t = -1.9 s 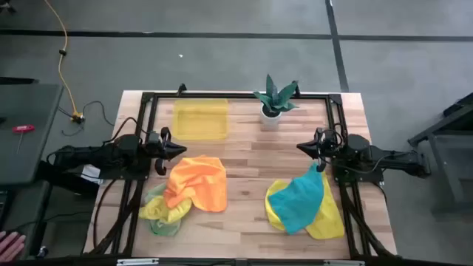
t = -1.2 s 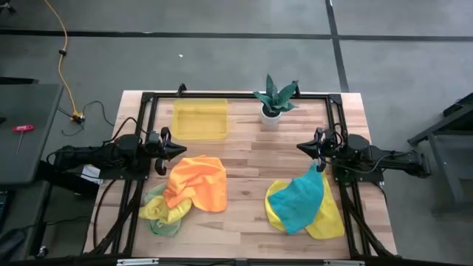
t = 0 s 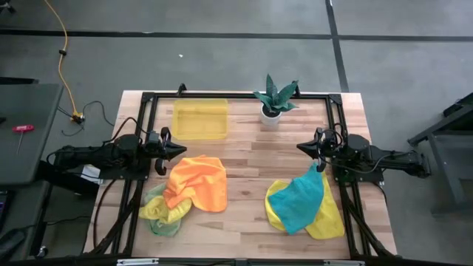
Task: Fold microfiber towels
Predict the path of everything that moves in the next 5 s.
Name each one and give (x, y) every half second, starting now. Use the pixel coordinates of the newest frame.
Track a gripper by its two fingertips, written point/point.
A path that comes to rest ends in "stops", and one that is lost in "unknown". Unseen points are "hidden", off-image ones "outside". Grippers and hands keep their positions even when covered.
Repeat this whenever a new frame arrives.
teal microfiber towel: (299, 200) (299, 200) (299, 200) (299, 200) (299, 200) (299, 200) (299, 200) (299, 200) (299, 200) (298, 199) (279, 162)
robot's left gripper: (187, 150)/(187, 150) (187, 150)/(187, 150) (187, 150)/(187, 150) (185, 147)/(185, 147) (173, 131)/(173, 131) (184, 127)/(184, 127) (193, 132)/(193, 132) (194, 133)/(194, 133) (194, 133)/(194, 133) (194, 133)/(194, 133) (195, 129)/(195, 129)
robot's right gripper: (296, 146)/(296, 146) (296, 146)/(296, 146) (299, 137)/(299, 137) (325, 117)/(325, 117) (305, 110)/(305, 110) (290, 128)/(293, 126) (312, 161)/(322, 157) (308, 164)/(317, 162) (310, 165)/(315, 164) (305, 158)/(305, 158) (269, 119)/(269, 119)

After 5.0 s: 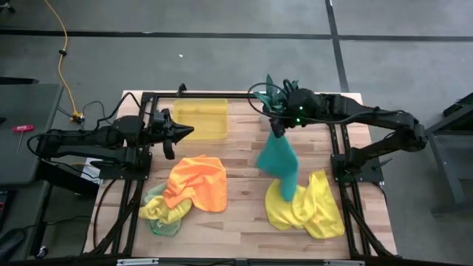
teal microfiber towel: (279, 162) (273, 149) (272, 149) (272, 149) (269, 147) (255, 140) (250, 131) (265, 136) (265, 127) (260, 152) (260, 165)
robot's left gripper: (195, 129)/(195, 129) (220, 135)/(221, 139) (246, 141)/(249, 151) (246, 147)/(249, 157) (245, 151)/(245, 153) (234, 133)/(234, 133) (223, 120)/(223, 120) (236, 126)/(236, 126) (234, 120)/(234, 120) (233, 159)/(233, 159) (232, 177)/(232, 177)
robot's right gripper: (269, 119)/(269, 119) (266, 118)/(266, 118) (264, 118)/(264, 118) (264, 118)/(264, 118) (264, 118)/(264, 118) (268, 111)/(268, 111) (285, 118)/(285, 118) (298, 115)/(298, 115) (304, 110)/(304, 110) (296, 142)/(296, 142) (294, 161)/(294, 161)

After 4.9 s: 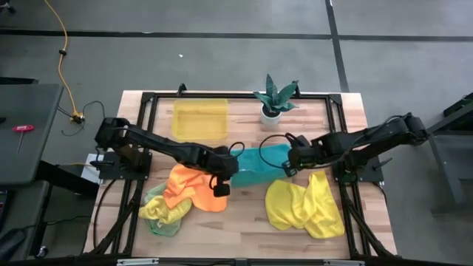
teal microfiber towel: (259, 165) (262, 165) (262, 164) (262, 163) (262, 163) (262, 163) (262, 163) (262, 163) (264, 162) (271, 160) (283, 158)
robot's left gripper: (232, 176)/(232, 176) (230, 170)/(230, 170) (230, 163)/(230, 163) (229, 160)/(229, 160) (225, 153)/(227, 157) (231, 141)/(234, 149) (226, 148)/(227, 154) stops
robot's right gripper: (293, 163)/(293, 163) (292, 153)/(292, 153) (291, 149)/(291, 149) (290, 146)/(290, 146) (288, 143)/(294, 143) (290, 153)/(297, 150) (289, 156)/(296, 155) (288, 159)/(296, 157) (291, 159)/(296, 158) (303, 156)/(303, 156) (312, 149)/(312, 149)

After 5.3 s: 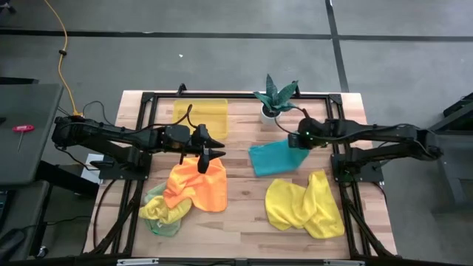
teal microfiber towel: (279, 157) (268, 157) (258, 161) (250, 165) (248, 168) (248, 168) (248, 168) (248, 168) (265, 152) (268, 152) (261, 149)
robot's left gripper: (225, 147)/(226, 153) (224, 144)/(226, 150) (224, 144)/(226, 151) (224, 143)/(226, 149) (224, 142)/(225, 149) (222, 146)/(223, 153) (221, 143)/(222, 150) (221, 142)/(222, 148) (221, 143)/(222, 149) (221, 143)/(221, 149) (227, 132)/(228, 140)
robot's right gripper: (294, 145)/(294, 145) (271, 154)/(271, 154) (257, 161)/(257, 161) (247, 169)/(248, 169) (239, 168)/(243, 168) (259, 162)/(265, 155) (262, 166)/(268, 160) (261, 168)/(266, 164) (279, 153)/(279, 153) (281, 155)/(281, 155) (266, 147)/(266, 147)

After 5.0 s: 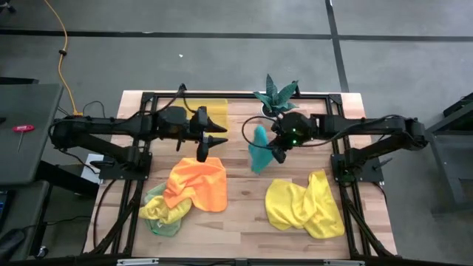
teal microfiber towel: (261, 149) (252, 160) (242, 167) (240, 167) (240, 162) (229, 153) (214, 133) (208, 116) (212, 121) stops
robot's left gripper: (227, 132)/(228, 140) (236, 127)/(235, 142) (242, 149)/(236, 163) (241, 153)/(235, 167) (240, 154)/(236, 163) (233, 156)/(233, 156) (209, 129)/(209, 129) (203, 114)/(203, 114) (206, 115)/(206, 115) (213, 120)/(213, 120) (212, 119)/(212, 119)
robot's right gripper: (266, 147)/(266, 147) (256, 157)/(256, 157) (246, 164)/(246, 164) (243, 160)/(243, 160) (247, 158)/(247, 158) (247, 151)/(247, 150) (258, 137)/(259, 127) (258, 133)/(261, 123) (258, 133)/(260, 123) (255, 132)/(258, 122) (254, 131)/(257, 122)

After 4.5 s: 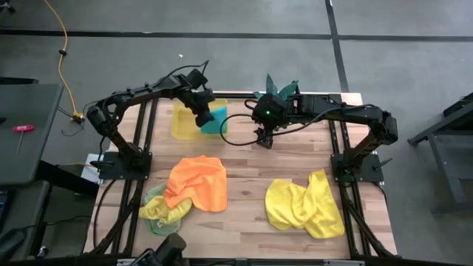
robot's left gripper: (213, 120)/(213, 120) (212, 119)/(212, 119) (209, 117)/(209, 117) (206, 109)/(208, 113) (206, 103)/(209, 108) (218, 121)/(218, 122) (212, 130)/(212, 130) stops
robot's right gripper: (255, 132)/(258, 122) (254, 131)/(257, 122) (253, 131)/(256, 121) (251, 130)/(254, 120) (251, 130)/(254, 120) (261, 136)/(263, 126) (276, 144)/(279, 137) (312, 164)/(319, 158) (318, 170)/(325, 163) (320, 172)/(326, 165) (320, 174)/(325, 168)

